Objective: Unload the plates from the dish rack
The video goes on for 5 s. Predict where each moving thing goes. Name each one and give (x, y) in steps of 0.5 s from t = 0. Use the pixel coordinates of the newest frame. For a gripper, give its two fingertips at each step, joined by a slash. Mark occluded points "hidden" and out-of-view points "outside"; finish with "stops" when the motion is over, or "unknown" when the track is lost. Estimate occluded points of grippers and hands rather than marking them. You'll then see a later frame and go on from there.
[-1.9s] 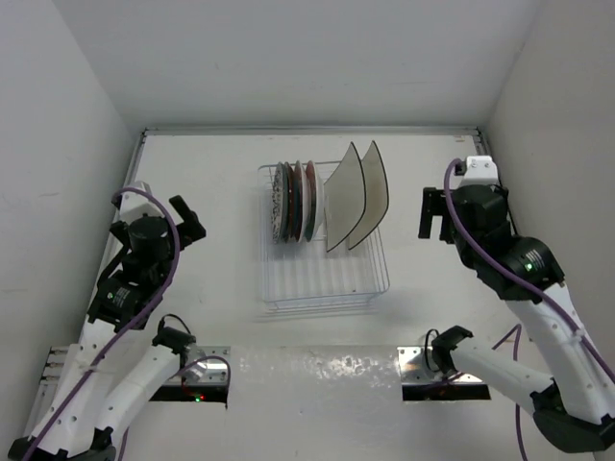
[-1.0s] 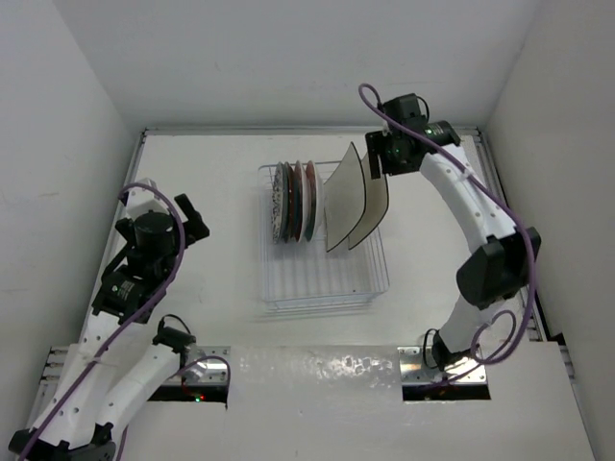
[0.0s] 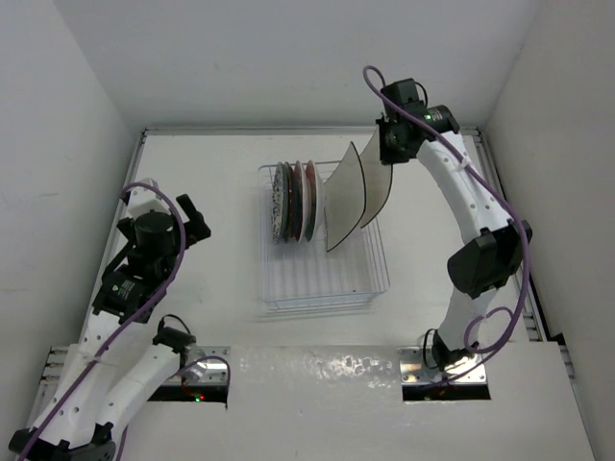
cream square plate: (377, 175) (443, 166) (437, 202) (430, 187) (426, 187) (422, 176) stops
cream square plate: (345, 197) (345, 197) (345, 197) (345, 197) (345, 197) (345, 197) (345, 197) (345, 197) (342, 197) (348, 181) (443, 159)
robot's right gripper: (390, 159)/(391, 159) (474, 159)/(475, 160) (463, 206)/(464, 207) (443, 199)/(443, 203) (430, 192)/(434, 220) (419, 188)/(427, 215) (369, 135)/(402, 148) (354, 164)/(377, 160) (356, 178)/(357, 177) (365, 164)/(365, 164) (470, 152)/(470, 152)

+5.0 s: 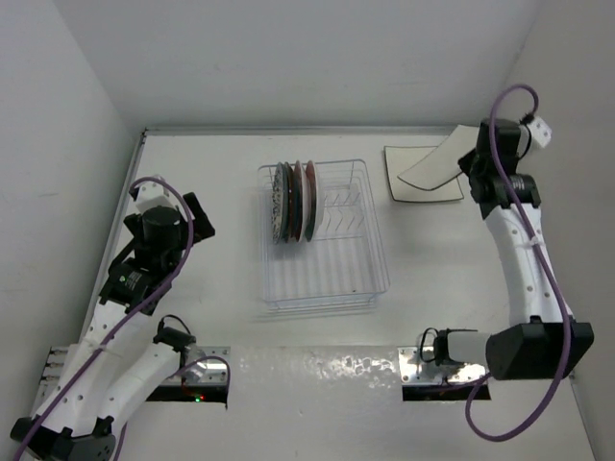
cream square plate: (443, 158) (440, 179) (434, 194) (429, 196) (427, 190) (424, 183) (422, 177) (420, 172) (418, 167) stops
robot's right gripper: (473, 158)/(473, 158) (461, 194)/(461, 195) (450, 211)/(450, 212) (437, 211)/(437, 226) (426, 198)/(431, 224) (426, 187)/(437, 212) (428, 180)/(433, 207) (424, 170)/(426, 198) (420, 168)/(417, 196) (398, 168)/(396, 196) (393, 168)/(391, 196)

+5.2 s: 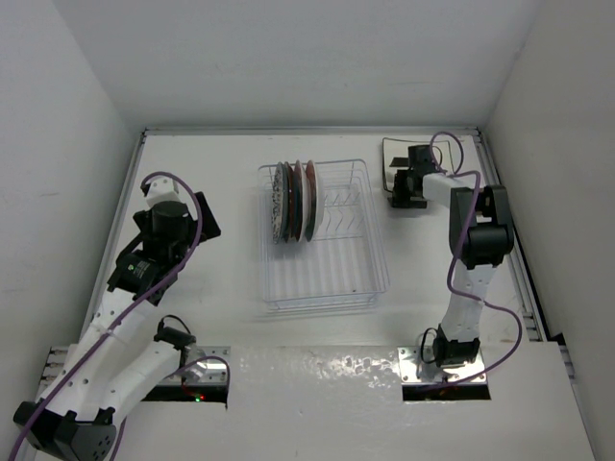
red plate with teal flower: (313, 201) (313, 201) (313, 201) (313, 201) (313, 201) (313, 201) (313, 201) (312, 201) (312, 199) (326, 172) (321, 188)
robot's left gripper: (171, 228)/(207, 216) (172, 228)/(208, 216) (172, 228)/(208, 216) (172, 228)/(208, 216) (169, 228)/(205, 216) (167, 228)/(203, 215) (166, 227)/(202, 214) (166, 227)/(202, 214) (165, 227)/(201, 214) (166, 227)/(202, 214) (228, 205)/(255, 206)
robot's right gripper: (393, 168)/(391, 197) (392, 163)/(391, 192) (391, 157)/(390, 185) (386, 156)/(388, 185) (348, 125)/(378, 138) (313, 165)/(332, 159) (316, 179)/(330, 174) (321, 185)/(325, 184) (323, 182)/(323, 182) (337, 151)/(337, 151) (366, 157)/(366, 157)

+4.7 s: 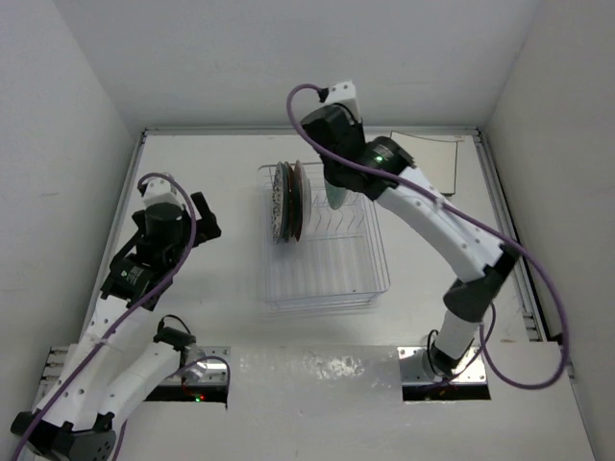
red plate with teal flower: (335, 163) (314, 200) (300, 215) (287, 210) (228, 144) (196, 180) (197, 205) (205, 205) (212, 196) stops
robot's left gripper: (175, 226)/(210, 215) (243, 201)/(265, 208) (266, 214)/(267, 215) (250, 204)/(251, 204) (191, 143)/(191, 142) (155, 194)/(155, 194) (177, 215)/(178, 212) (180, 223)/(187, 197) (184, 220)/(199, 194) (160, 209)/(178, 181) (148, 216)/(174, 193)
robot's right gripper: (352, 143)/(352, 143) (350, 175)/(351, 175) (326, 192)/(326, 192) (336, 166)/(356, 168) (352, 172)/(382, 174) (359, 218)/(392, 213) (325, 216)/(359, 205) (299, 183)/(334, 173) (300, 180)/(327, 172) (307, 179)/(315, 177) (311, 178)/(311, 178)

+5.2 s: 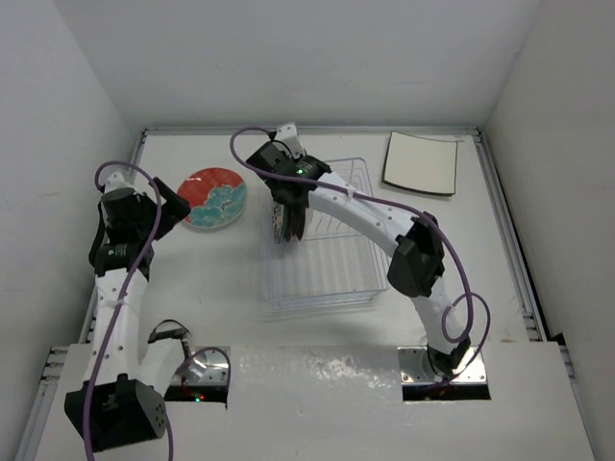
red plate with teal flower: (302, 200) (311, 181) (331, 181) (280, 218) (280, 199) (258, 179) (203, 155) (207, 182) (210, 195) stops
robot's left gripper: (157, 223)/(183, 202) (162, 215)/(189, 197) (211, 193)/(229, 193) (238, 200)/(248, 206) (247, 206)/(247, 206) (232, 166)/(232, 166) (178, 163)/(178, 163) (187, 197)/(187, 197) (189, 209)/(193, 194) (194, 216)/(206, 189) (182, 224)/(196, 197)
robot's right gripper: (311, 177)/(311, 177) (324, 154)/(324, 154) (357, 154)/(357, 154) (305, 185)/(305, 185) (309, 173)/(311, 173) (326, 145)/(355, 146) (357, 189)/(390, 187) (358, 219)/(390, 214) (359, 220)/(391, 215) stops

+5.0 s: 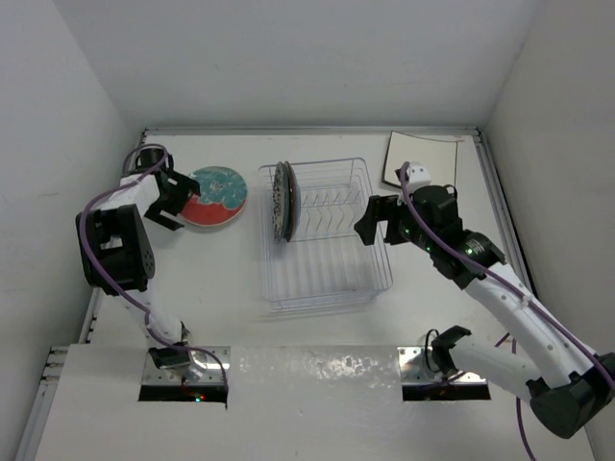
dark teal round plate: (292, 202) (292, 202) (292, 202) (292, 202) (292, 202) (292, 202) (293, 202) (296, 197) (312, 176) (315, 175) (288, 208)
robot's left gripper: (182, 224)/(196, 197) (160, 202)/(183, 177) (157, 227)/(186, 208) (156, 225)/(186, 207) (156, 225)/(186, 207) (156, 225)/(186, 207) (156, 225)/(186, 207) (155, 225)/(186, 207) (155, 226)/(185, 207) (206, 201)/(227, 197) (229, 201)/(240, 207)
robot's right gripper: (357, 224)/(389, 219) (306, 198)/(342, 188) (287, 172)/(304, 166) (291, 171)/(302, 167) (291, 175)/(300, 172) (294, 181)/(300, 179) (302, 180)/(302, 180) (303, 178)/(303, 178) (320, 153)/(320, 153) (346, 135)/(347, 135) (310, 175)/(310, 175)

